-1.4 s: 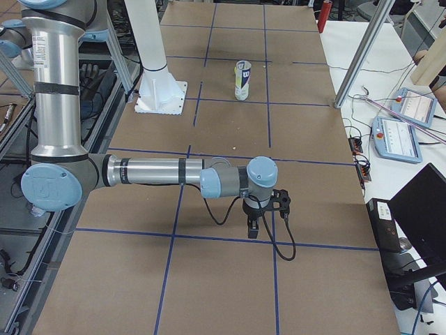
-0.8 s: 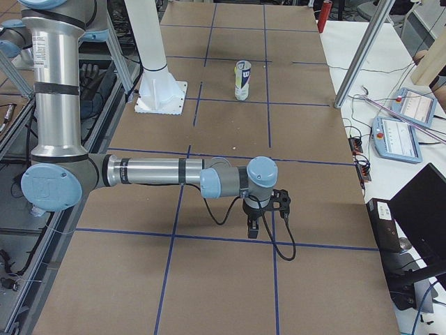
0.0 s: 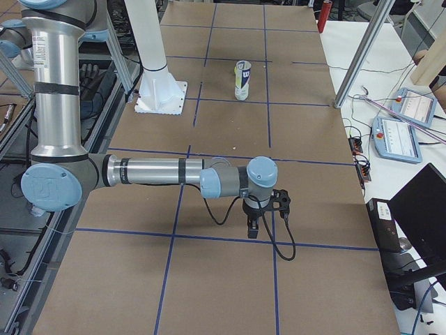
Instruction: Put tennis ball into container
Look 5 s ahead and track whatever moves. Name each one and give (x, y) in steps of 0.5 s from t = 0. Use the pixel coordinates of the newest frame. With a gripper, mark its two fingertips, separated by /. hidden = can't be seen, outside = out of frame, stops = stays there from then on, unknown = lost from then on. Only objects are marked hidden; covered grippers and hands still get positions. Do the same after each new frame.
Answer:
yellow tennis ball: (240, 70) (240, 70) (240, 70) (240, 70) (240, 70) (240, 70) (240, 70) (242, 58) (245, 42) (247, 26) (243, 45)
robot's left gripper: outside/(261, 1) (258, 20)/(257, 25) (246, 46)/(246, 52) (241, 59)/(242, 66) (239, 64)/(240, 72) (239, 66)/(239, 74) (238, 68)/(238, 76) (238, 67)/(238, 72) (246, 41)/(246, 47) (244, 28)/(245, 33) (239, 45)/(241, 51)

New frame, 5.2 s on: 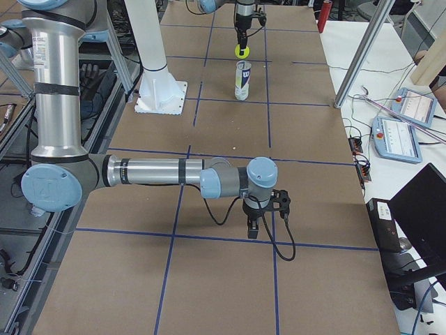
yellow tennis ball: (242, 52) (243, 54) (243, 57) (244, 61) (243, 68) stops
robot's left gripper: (239, 50)/(240, 56) (240, 56)/(242, 62) (241, 57)/(242, 63) (240, 54)/(242, 62) (239, 44)/(241, 51) (262, 20)/(259, 28) outside/(266, 8) outside outside/(254, 2) stops

